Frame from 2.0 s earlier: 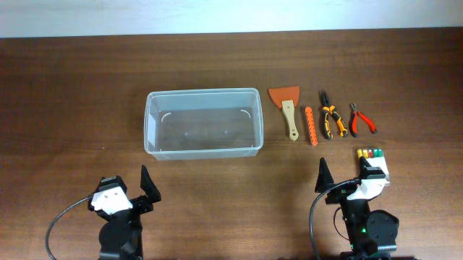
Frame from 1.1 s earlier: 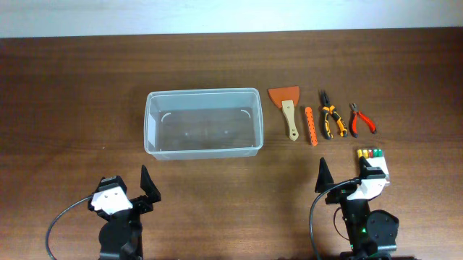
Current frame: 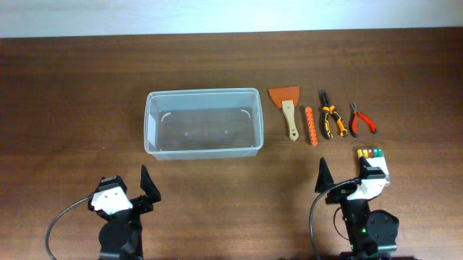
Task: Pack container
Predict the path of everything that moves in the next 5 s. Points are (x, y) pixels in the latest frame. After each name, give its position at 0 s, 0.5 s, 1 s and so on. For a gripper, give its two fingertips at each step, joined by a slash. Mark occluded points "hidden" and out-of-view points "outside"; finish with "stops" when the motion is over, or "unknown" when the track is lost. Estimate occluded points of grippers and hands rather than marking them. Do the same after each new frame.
orange socket rail: (311, 126) (311, 126) (311, 126) (311, 126) (311, 126) (311, 126) (313, 126) (315, 126) (317, 126) (276, 122) (234, 117)
robot's right gripper: (323, 160)/(359, 158) (322, 158)/(357, 156) (335, 126)/(374, 130) (319, 102)/(356, 106) (309, 110)/(331, 108) (304, 121)/(324, 119) (301, 125)/(319, 122) (310, 132)/(319, 131) (314, 132)/(317, 132) (305, 105)/(307, 104) (238, 103)/(239, 100)

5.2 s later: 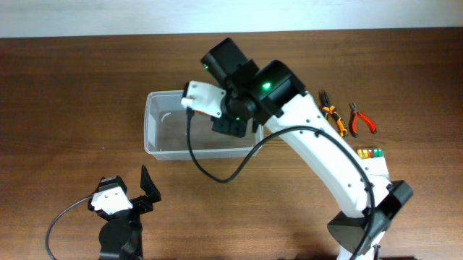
orange socket rail: (218, 116) (210, 124) (208, 135) (211, 144) stops
robot's right gripper: (219, 119)/(220, 115) (214, 129)/(214, 126) (211, 140)/(211, 138) (209, 147)/(212, 131) (223, 117)/(235, 104) (276, 88)/(294, 82) (283, 107)/(300, 104) (283, 120)/(299, 116) (285, 125)/(299, 123) (285, 128)/(299, 125) (291, 127)/(292, 127)

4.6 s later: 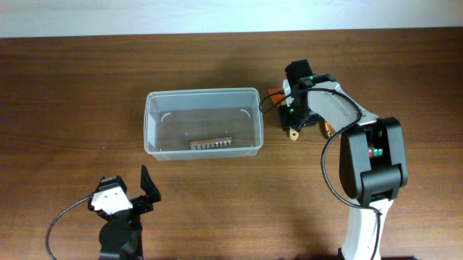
orange scraper with wooden handle: (287, 111) (287, 100) (281, 89) (234, 88) (212, 109) (196, 126) (203, 126) (208, 126) stops
robot's right gripper: (284, 127)/(298, 125) (291, 127)/(293, 127) (294, 99)/(297, 99) (250, 106)/(252, 104) (218, 124)/(219, 121) (214, 131)/(214, 129) (223, 127)/(224, 123) (220, 136)/(227, 118) (242, 111)/(256, 94) (307, 91)/(340, 83) (322, 111)/(337, 110)

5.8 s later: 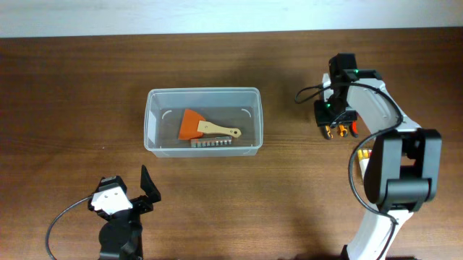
yellow and black long-nose pliers: (332, 116) (332, 116) (332, 116) (330, 103) (283, 101) (235, 118) (221, 128) (218, 133) stops
robot's right gripper: (319, 123)/(333, 122) (319, 129)/(329, 129) (324, 129)/(325, 129) (323, 112)/(324, 112) (281, 103)/(282, 102) (233, 128)/(234, 127) (228, 140)/(228, 139) (217, 139)/(227, 120) (273, 91)/(299, 76) (367, 92)/(399, 92) (364, 114)/(392, 118)

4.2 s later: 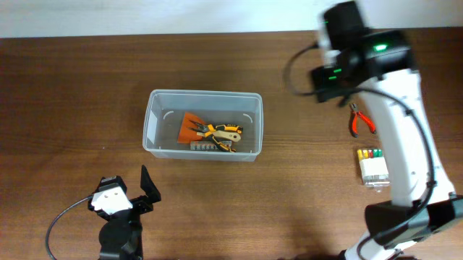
robot's right gripper: (324, 90)/(355, 81) (375, 100)/(406, 103) (355, 120)/(382, 124) (349, 124)/(376, 127) (339, 130)/(363, 133) (341, 131)/(356, 133) (345, 133)/(346, 133) (339, 101)/(340, 101) (260, 112)/(260, 111) (224, 141)/(224, 140) (221, 146)/(221, 146)

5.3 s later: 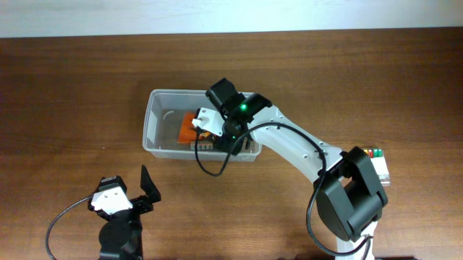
clear pack of coloured screwdrivers: (373, 169) (373, 169) hidden (373, 169) (373, 169) (373, 169) (373, 169) (374, 168) (373, 167) (375, 155) (323, 110)
robot's right gripper: (221, 150)/(227, 130) (224, 141)/(242, 120) (308, 120)/(343, 109) (366, 136)/(406, 140) (358, 156)/(394, 165) (360, 160)/(395, 167) (360, 162)/(394, 169) (360, 166)/(380, 170) (362, 164)/(378, 169) (363, 151)/(379, 156) (315, 108)/(332, 106)

